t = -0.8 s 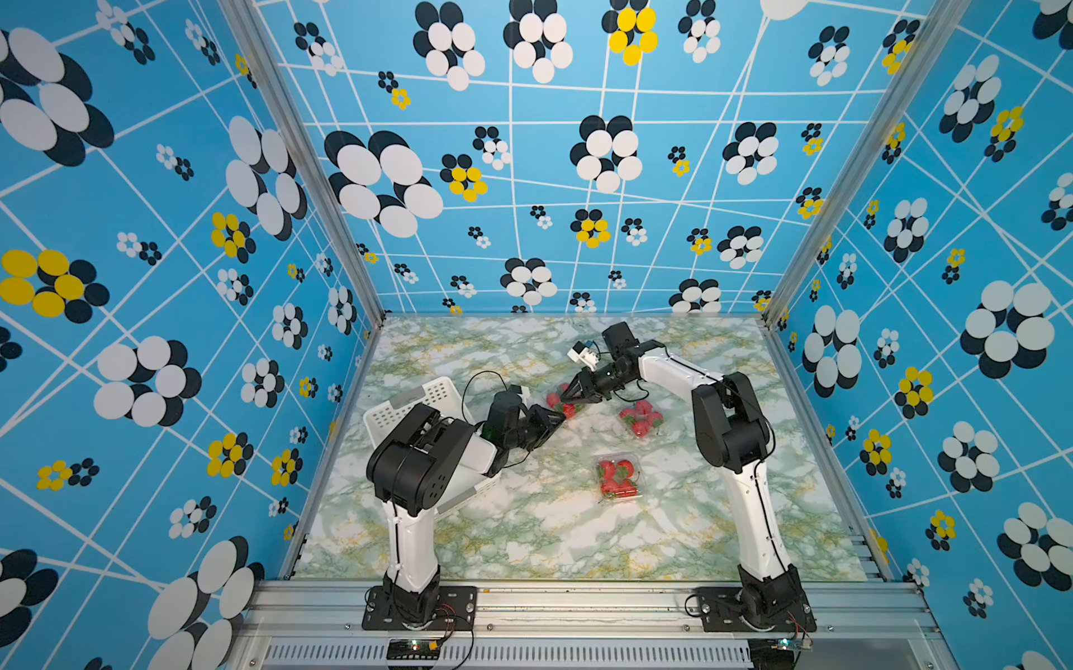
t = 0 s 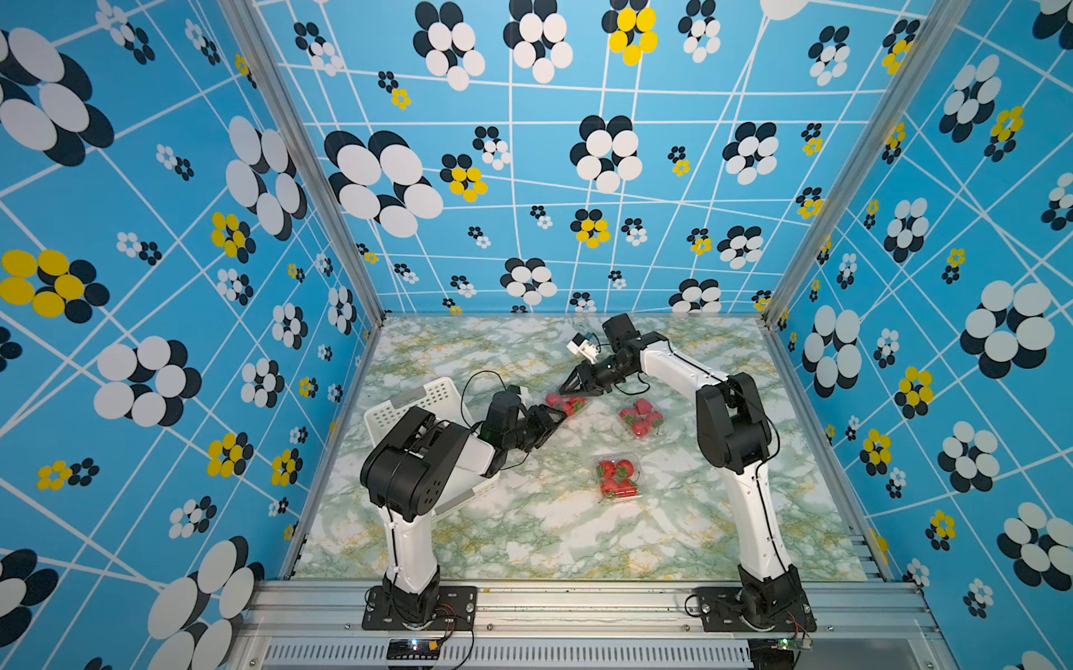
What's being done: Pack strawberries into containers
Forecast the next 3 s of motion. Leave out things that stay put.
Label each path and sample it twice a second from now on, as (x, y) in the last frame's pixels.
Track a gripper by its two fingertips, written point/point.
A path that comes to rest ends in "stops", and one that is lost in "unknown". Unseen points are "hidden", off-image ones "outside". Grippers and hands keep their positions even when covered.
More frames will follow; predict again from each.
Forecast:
robot's left gripper: (557, 426)/(566, 415) (552, 394)/(567, 384) (494, 351)/(524, 341) (413, 382)/(456, 375) (413, 409)/(455, 403) (423, 407)/(464, 405) (428, 400)/(468, 400)
robot's right gripper: (560, 392)/(566, 394) (567, 370)/(582, 371) (636, 356)/(671, 352) (699, 380)/(746, 382) (717, 402)/(763, 408) (708, 413)/(752, 420) (705, 403)/(748, 410)

